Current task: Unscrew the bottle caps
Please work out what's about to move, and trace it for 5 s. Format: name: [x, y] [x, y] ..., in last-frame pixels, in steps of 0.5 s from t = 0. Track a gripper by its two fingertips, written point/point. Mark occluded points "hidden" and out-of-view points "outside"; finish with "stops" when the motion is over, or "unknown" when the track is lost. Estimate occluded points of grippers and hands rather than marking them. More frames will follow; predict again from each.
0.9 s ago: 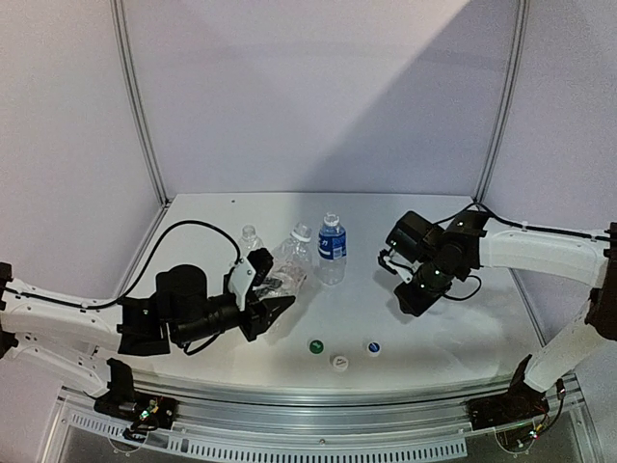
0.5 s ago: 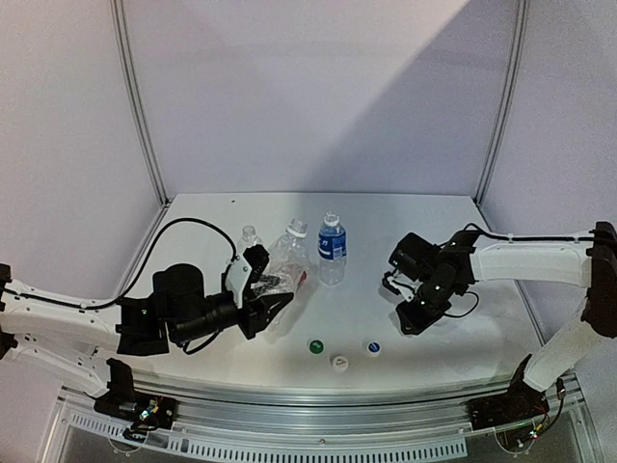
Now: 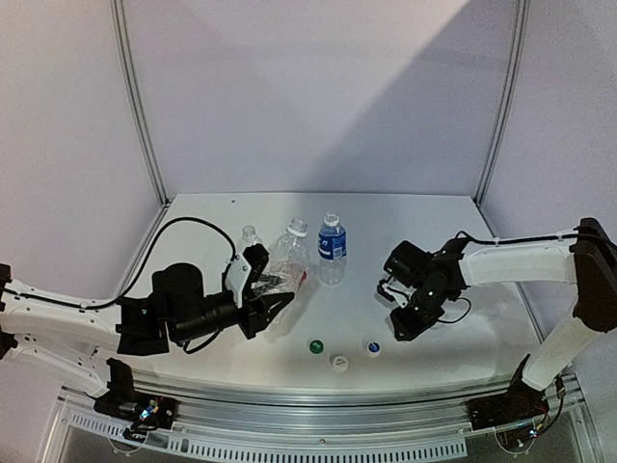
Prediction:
clear unlabeled plastic bottle: [283, 272] [287, 277] [303, 291] [312, 298] [315, 298] [316, 298] [318, 298] [345, 278] [377, 262] [393, 255] [392, 256]
robot's left gripper: [280, 280]/[292, 295] [283, 285]/[295, 299] [295, 298]/[306, 312] [308, 305]/[318, 320] [309, 307]/[319, 321] [310, 309]/[319, 323] [309, 310]/[319, 324] [300, 297]/[325, 329] [297, 286]/[323, 319] stops
robot's right gripper: [398, 337]/[408, 330] [393, 324]/[409, 315] [360, 271]/[370, 262] [339, 260]/[346, 257] [335, 259]/[339, 258] [332, 262]/[337, 262] [331, 263]/[335, 263] [349, 247]/[356, 245] [377, 220]/[389, 217] [389, 217]/[401, 214] [385, 221]/[397, 218]

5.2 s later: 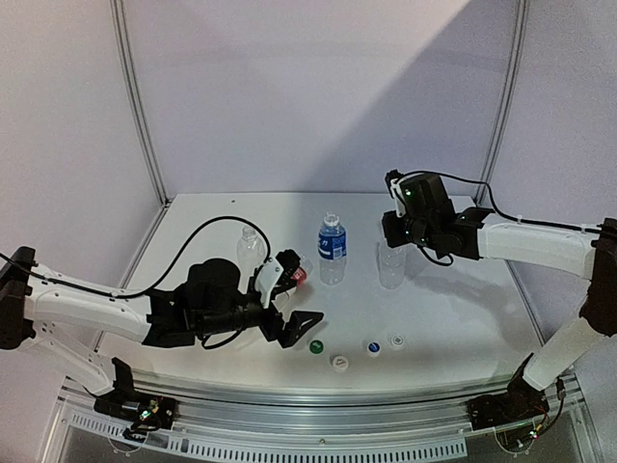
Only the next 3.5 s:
robot's left gripper: [295, 283]/[321, 315] [295, 283]/[321, 316] [295, 284]/[321, 316] [296, 284]/[321, 317] [294, 283]/[321, 315] [241, 251]/[278, 273] [173, 219]/[218, 222] [179, 205]/[220, 205]
robot's right gripper: [385, 221]/[398, 218] [383, 222]/[403, 217] [384, 221]/[404, 216] [383, 221]/[405, 216] [389, 213]/[413, 208] [406, 204]/[446, 200] [425, 209]/[463, 209] [432, 183]/[473, 186]

